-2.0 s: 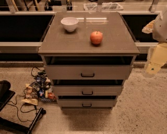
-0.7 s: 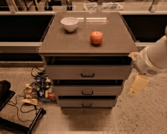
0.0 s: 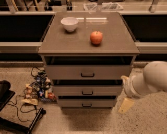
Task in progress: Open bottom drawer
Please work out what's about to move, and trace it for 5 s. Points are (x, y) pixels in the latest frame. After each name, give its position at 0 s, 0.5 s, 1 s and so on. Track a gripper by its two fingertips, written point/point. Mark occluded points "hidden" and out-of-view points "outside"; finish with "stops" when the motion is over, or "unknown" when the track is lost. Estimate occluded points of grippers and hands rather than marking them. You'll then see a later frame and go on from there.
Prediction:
robot gripper with yellow fingers: (121, 77)/(120, 112) (120, 84)/(118, 116) (117, 87)/(115, 118) (113, 93)/(113, 122) (111, 97)/(112, 123) (109, 100)/(110, 124) (106, 103)/(106, 126) (106, 103)/(106, 125) (105, 103)/(105, 125) (105, 102)/(105, 123) (105, 101)/(105, 122)

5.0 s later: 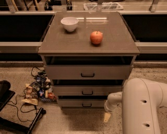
grey drawer with black handle: (87, 103) (87, 103) (87, 103) (87, 103) (87, 103) (87, 103) (87, 103) (87, 105) (87, 106) stops
robot gripper with yellow fingers: (105, 101)/(105, 122) (104, 100)/(105, 120) (104, 99)/(104, 120) (105, 99)/(104, 119) (104, 98)/(104, 118) (103, 98)/(103, 117) (103, 98)/(103, 117) (104, 100)/(104, 119) (104, 103)/(105, 121) (105, 105)/(106, 123) (105, 105)/(106, 123)

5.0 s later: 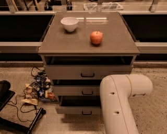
grey drawer with black handle: (87, 107) (87, 107) (87, 107) (87, 107) (87, 107) (87, 108) (87, 111) stops
robot gripper with yellow fingers: (105, 105)/(106, 123) (105, 105)/(106, 123) (105, 105)/(106, 123) (105, 105)/(106, 123) (107, 104)/(107, 123) (106, 108)/(107, 127) (104, 115)/(105, 132) (104, 115)/(105, 132) (104, 115)/(105, 133) (103, 115)/(105, 133) (105, 116)/(106, 133)

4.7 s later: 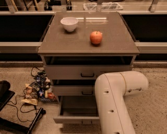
grey drawer with black handle: (87, 111) (87, 111) (87, 111) (87, 113) (87, 114) (87, 116) (87, 116) (87, 117) (87, 118) stops
robot gripper with yellow fingers: (103, 115)/(105, 133) (105, 116)/(106, 133) (108, 116)/(108, 133) (108, 119)/(109, 133) (108, 122)/(108, 133) (107, 124)/(108, 133) (107, 126)/(108, 133) (108, 128)/(109, 133) (108, 130)/(109, 133) stops

